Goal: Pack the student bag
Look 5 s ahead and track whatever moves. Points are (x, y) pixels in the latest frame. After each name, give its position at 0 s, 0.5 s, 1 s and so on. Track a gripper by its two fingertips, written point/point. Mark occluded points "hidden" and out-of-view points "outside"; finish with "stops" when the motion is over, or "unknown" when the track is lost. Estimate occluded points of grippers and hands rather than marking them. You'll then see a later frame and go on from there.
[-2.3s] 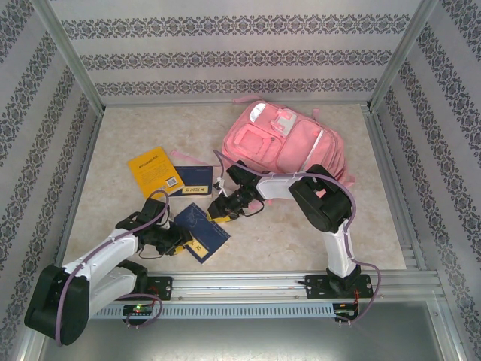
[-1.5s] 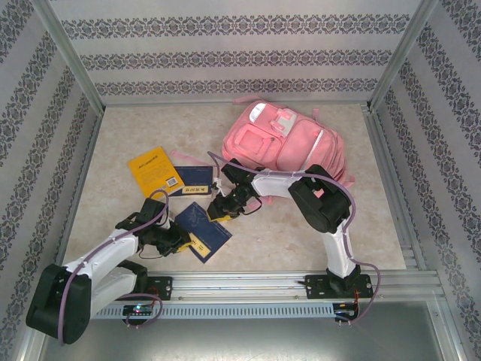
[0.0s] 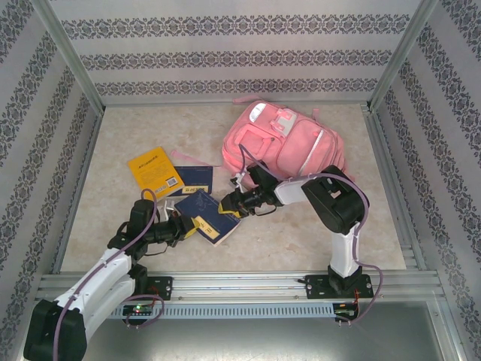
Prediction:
navy blue book: (208, 217) (210, 197) (211, 178) (212, 172) (213, 170) (207, 162) (205, 160) (205, 159) (215, 160) (262, 164) (309, 168)
robot's left gripper: (198, 226)/(198, 225) (193, 222)/(202, 210) (197, 202)/(205, 189) (201, 172)/(203, 165) (202, 164)/(202, 163) (196, 159)/(197, 157) (197, 156)/(197, 155) (197, 157)/(197, 155) (198, 159)/(199, 157) (198, 155)/(205, 149) (259, 145)/(271, 146)
robot's right gripper: (219, 211)/(224, 215) (224, 193)/(225, 194) (225, 171)/(226, 172) (227, 164)/(228, 166) (230, 165)/(230, 167) (232, 163)/(234, 173) (223, 162)/(224, 170) (222, 161)/(222, 166) (219, 161)/(219, 163) (261, 157)/(262, 159) (316, 162)/(319, 164)

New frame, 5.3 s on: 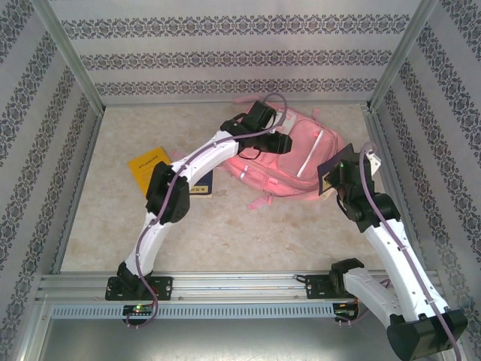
navy blue book: (337, 170) (340, 174) (335, 175) (325, 175) (320, 174) (320, 174) (322, 170) (324, 166) (325, 165) (312, 168) (292, 161)
pink backpack: (285, 150) (284, 150) (268, 152) (261, 154) (259, 154) (258, 154) (257, 153) (255, 151) (253, 149) (251, 146) (250, 143)
robot's left gripper: (277, 146)/(288, 147) (291, 156)/(301, 157) (265, 160)/(277, 161) (268, 155)/(277, 157) (273, 164)/(280, 165) (276, 172)/(278, 172) (276, 158)/(276, 158) (260, 126)/(260, 126) (253, 121)/(253, 121) (250, 115)/(250, 115) (253, 110)/(253, 110)
robot's right gripper: (339, 170)/(341, 172) (343, 175)/(345, 177) (340, 173)/(342, 176) (327, 173)/(329, 175) (323, 173)/(325, 175) (322, 173)/(323, 175) (327, 171)/(329, 173) (330, 166)/(331, 168) (329, 166)/(330, 168) (326, 168)/(328, 170) (290, 163)/(291, 165)

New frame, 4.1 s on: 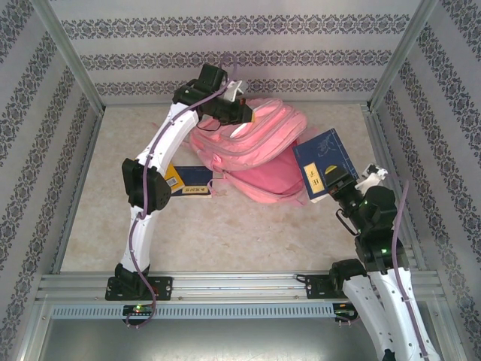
navy blue book: (325, 165) (308, 169) (287, 156) (273, 149) (265, 153) (264, 153) (267, 161) hidden hidden hidden hidden
yellow book: (156, 175) (156, 175) (156, 175) (156, 175) (156, 175) (156, 175) (156, 175) (156, 175) (156, 175) (158, 178) (169, 192)
robot's left gripper: (252, 120)/(252, 119) (250, 114)/(251, 114) (253, 110)/(253, 110) (252, 107)/(253, 107) (253, 107)/(253, 107) (252, 107)/(252, 107) (260, 120)/(260, 120) (251, 145)/(259, 140) (155, 159)/(163, 149) (148, 173)/(154, 162) (160, 195)/(166, 187)
robot's right gripper: (329, 168)/(330, 169) (323, 168)/(324, 170) (285, 156)/(286, 157) (269, 139)/(269, 141) (267, 144)/(276, 157) (278, 155)/(290, 168) (300, 159)/(310, 171) (299, 172)/(310, 180) (235, 171)/(249, 170) (216, 182)/(230, 179) (220, 187)/(234, 184)

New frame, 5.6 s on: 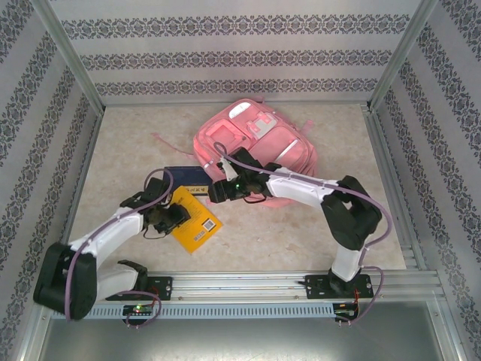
yellow book: (189, 219) (188, 219) (187, 220) (186, 220) (197, 210) (219, 186) (228, 175) (231, 172) (233, 171) (232, 168) (228, 151)
robot's left gripper: (179, 225)/(188, 219) (166, 243)/(176, 235) (167, 244)/(175, 236) (168, 243)/(176, 236) (173, 230)/(183, 221) (190, 197)/(200, 191) (201, 185)/(209, 178) (213, 175)/(215, 170) (221, 177)/(221, 174) (222, 177)/(223, 176) (220, 158)/(220, 157)
robot's right gripper: (211, 197)/(225, 194) (198, 200)/(209, 198) (190, 211)/(200, 208) (188, 216)/(194, 217) (201, 202)/(203, 203) (226, 180)/(227, 181) (233, 175)/(234, 177) (233, 174)/(234, 175) (238, 173)/(239, 174) (239, 173)/(240, 175) (261, 156)/(267, 164)

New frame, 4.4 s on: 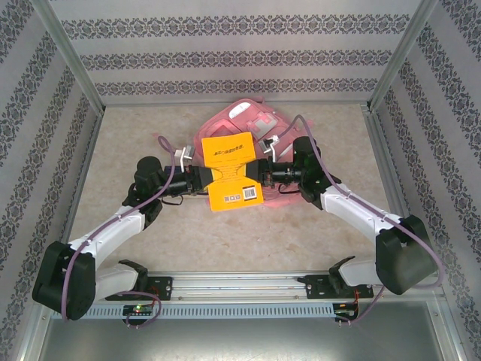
yellow book: (232, 171) (229, 155) (237, 147) (240, 145) (280, 150) (315, 164) (330, 177) (329, 180) (332, 178) (338, 171) (320, 177)
robot's left gripper: (222, 177)/(222, 176) (221, 164)/(221, 163) (230, 153)/(230, 152) (232, 153)/(232, 152) (237, 159)/(242, 156) (264, 144)/(274, 146) (277, 158)/(288, 160) (282, 163)/(288, 164) (283, 157)/(283, 157) (271, 137)/(271, 138) (263, 128)/(263, 128)
robot's right gripper: (238, 173)/(239, 175) (257, 159)/(263, 166) (251, 159)/(256, 169) (251, 155)/(252, 160) (270, 160)/(271, 162) (328, 176)/(330, 179) (331, 186)/(334, 188) (331, 185)/(333, 188) (331, 186)/(334, 188) (340, 181)/(342, 184) (320, 194)/(321, 196)

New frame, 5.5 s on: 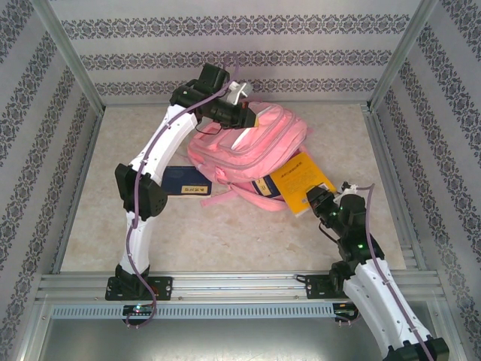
yellow book: (302, 183) (283, 168) hidden hidden (265, 158) hidden hidden hidden hidden hidden hidden
navy blue book: (186, 181) (186, 181) (186, 182) (185, 183) (185, 183) (185, 183) (185, 183) (185, 183) (183, 194) (177, 208) (171, 222)
robot's left gripper: (257, 125)/(257, 125) (257, 125)/(258, 125) (259, 124)/(259, 124) (261, 125)/(261, 125) (259, 124)/(259, 124) (264, 138)/(269, 136) (202, 137)/(211, 133) (182, 180)/(189, 173) (178, 198)/(185, 191) (164, 228)/(173, 221) (154, 246)/(164, 236)
robot's right gripper: (308, 189)/(309, 192) (289, 171)/(290, 174) (269, 153)/(270, 155) (263, 149)/(268, 161) (286, 161)/(296, 177) (312, 174)/(323, 188) (292, 184)/(299, 186) (277, 183)/(277, 183) (267, 190)/(268, 190) (230, 191)/(233, 191) (185, 201)/(191, 198)

